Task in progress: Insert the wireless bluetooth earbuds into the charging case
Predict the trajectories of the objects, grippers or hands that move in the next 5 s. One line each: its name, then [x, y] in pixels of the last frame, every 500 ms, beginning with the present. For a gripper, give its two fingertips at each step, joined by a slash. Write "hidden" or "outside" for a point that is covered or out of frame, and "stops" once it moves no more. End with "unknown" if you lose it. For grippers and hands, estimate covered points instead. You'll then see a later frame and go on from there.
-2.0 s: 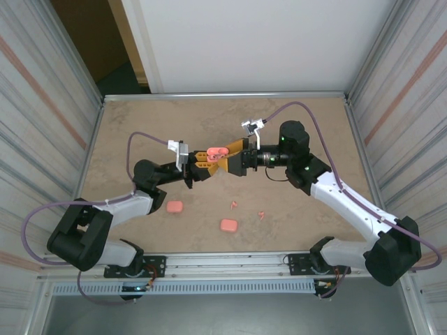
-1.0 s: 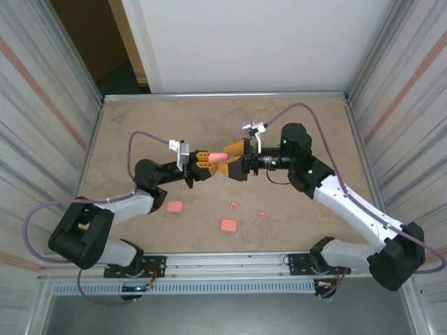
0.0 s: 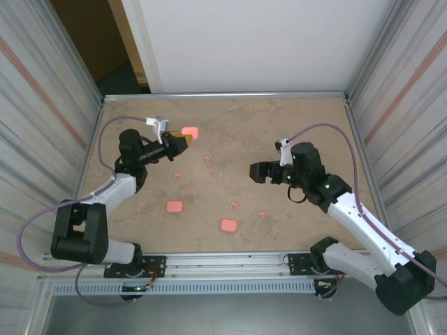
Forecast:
pink charging case: [189, 133] [182, 129] [183, 133] [184, 136] [186, 142] [189, 143] stops
robot's left gripper: [189, 136]/[191, 137] [182, 132]/[184, 132] [183, 135]/[185, 135] [184, 139]/[186, 139] [182, 141]/[186, 140] [179, 143]/[185, 140] [172, 129]/[178, 127] [163, 146]/[172, 144] [148, 158]/[163, 156] [144, 162]/[161, 159] [144, 162]/[161, 159]
robot's right gripper: [251, 167]/[272, 164] [253, 170]/[274, 167] [255, 173]/[277, 170] [256, 175]/[278, 173] [257, 176]/[279, 173] [259, 177]/[281, 175] [243, 183]/[264, 176] [221, 187]/[239, 174] [202, 205]/[212, 184] [191, 209]/[194, 185] [180, 217]/[179, 193]

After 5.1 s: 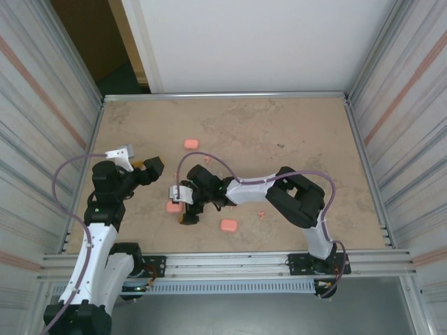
pink charging case: [175, 207] [175, 207] [174, 207] [178, 200] [193, 181] [210, 165] [221, 161] [223, 161] [223, 161] [222, 158] [220, 154]
robot's left gripper: [144, 162]/[161, 159] [144, 162]/[161, 159] [144, 162]/[161, 159] [144, 162]/[161, 159] [154, 162]/[169, 159] [179, 163]/[187, 165] [206, 163]/[211, 167] [218, 162]/[222, 165] [222, 164]/[224, 166] [223, 164]/[224, 165] [221, 159]/[223, 161]
robot's right gripper: [179, 218]/[178, 194] [177, 215]/[177, 194] [177, 213]/[177, 198] [181, 207]/[182, 197] [194, 186]/[196, 176] [214, 170]/[217, 159] [223, 167]/[228, 156] [225, 168]/[229, 157] [225, 167]/[230, 156] [225, 167]/[230, 155] [227, 172]/[238, 148]

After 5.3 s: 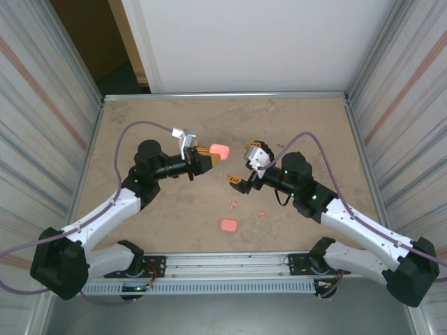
pink charging case: [219, 151] [215, 153] [212, 154] [213, 154] [213, 153] [213, 153] [213, 153] [212, 153] [203, 154] [193, 156] [185, 161]
robot's left gripper: [218, 155]/[219, 158] [213, 155]/[215, 159] [211, 155]/[213, 160] [212, 156]/[213, 160] [212, 156]/[213, 160] [211, 155]/[213, 160] [212, 157]/[214, 162] [211, 157]/[213, 162] [202, 158]/[204, 163] [192, 161]/[194, 166] [187, 166]/[190, 171]
robot's right gripper: [229, 173]/[245, 148] [230, 166]/[245, 144] [224, 165]/[237, 146] [220, 159]/[231, 140] [218, 155]/[228, 139] [219, 152]/[229, 137] [220, 146]/[230, 131] [224, 149]/[235, 133] [233, 150]/[246, 138] [227, 165]/[240, 156] [210, 163]/[221, 155]

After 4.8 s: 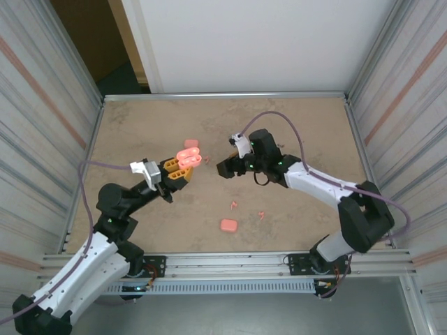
pink charging case: [189, 158] [179, 166] [176, 170] [177, 171] [177, 171] [177, 171] [178, 171] [178, 171] [179, 170] [183, 166] [190, 163]
pink earbud: hidden hidden hidden hidden hidden hidden hidden hidden hidden [203, 174] [216, 167]
robot's left gripper: [189, 163]/[191, 168] [180, 170]/[183, 175] [177, 174]/[180, 179] [178, 175]/[181, 180] [178, 175]/[181, 180] [178, 175]/[181, 180] [178, 175]/[181, 180] [178, 175]/[182, 180] [179, 175]/[182, 180] [183, 172]/[187, 176] [188, 167]/[192, 171]
robot's right gripper: [217, 166]/[230, 158] [198, 161]/[208, 154] [181, 164]/[188, 157] [172, 170]/[177, 164] [169, 173]/[174, 167] [172, 177]/[176, 171] [174, 180]/[177, 176] [178, 181]/[179, 179] [184, 177]/[185, 176] [200, 172]/[202, 170] [219, 165]/[221, 162]

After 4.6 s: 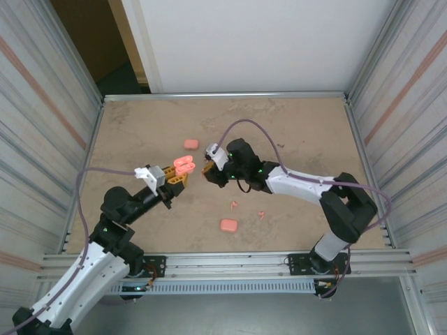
pink charging case: [184, 165] [191, 163] [205, 167] [216, 170] [219, 169] [219, 168] [220, 168] [220, 167] [219, 166] [216, 164] [213, 163]
pink earbud: [203, 174] [219, 165] [222, 160] [224, 159] [222, 160] [222, 161] [222, 163] [223, 166] [222, 167] [220, 166] [217, 165]
robot's left gripper: [184, 170]/[187, 174] [190, 168]/[194, 171] [203, 172]/[206, 175] [215, 176]/[218, 179] [219, 173]/[222, 177] [220, 173]/[222, 177] [219, 173]/[222, 177] [219, 173]/[222, 177] [219, 172]/[221, 176] [216, 170]/[219, 174] [211, 168]/[214, 172]
robot's right gripper: [204, 172]/[205, 169] [221, 164]/[223, 162] [227, 161]/[229, 159] [226, 158]/[228, 156] [225, 159]/[227, 157] [222, 163]/[224, 160] [220, 166]/[222, 164] [217, 170]/[221, 165] [216, 171]/[226, 156] [231, 161]/[249, 143] [250, 156]/[272, 145]

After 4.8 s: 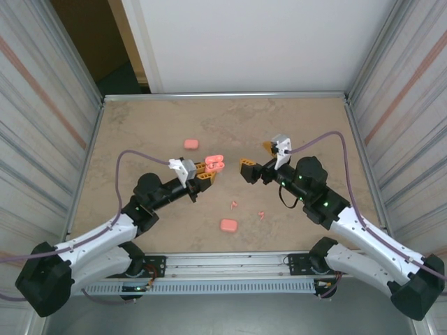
pink charging case: [214, 163] [210, 163] [206, 163] [203, 164] stops
pink earbud: [219, 165] [215, 165] [211, 165] [208, 165] stops
robot's left gripper: [213, 168]/[215, 173] [208, 169]/[211, 173] [205, 169]/[208, 173] [201, 168]/[205, 173] stops
robot's right gripper: [242, 158]/[263, 145] [259, 155]/[282, 148] [260, 164]/[284, 160] [256, 175]/[273, 172] [246, 184]/[260, 182] [252, 194]/[263, 193] [255, 203]/[265, 203] [256, 206]/[265, 205] [256, 208]/[264, 207] [257, 212]/[264, 211] [259, 212]/[263, 211]

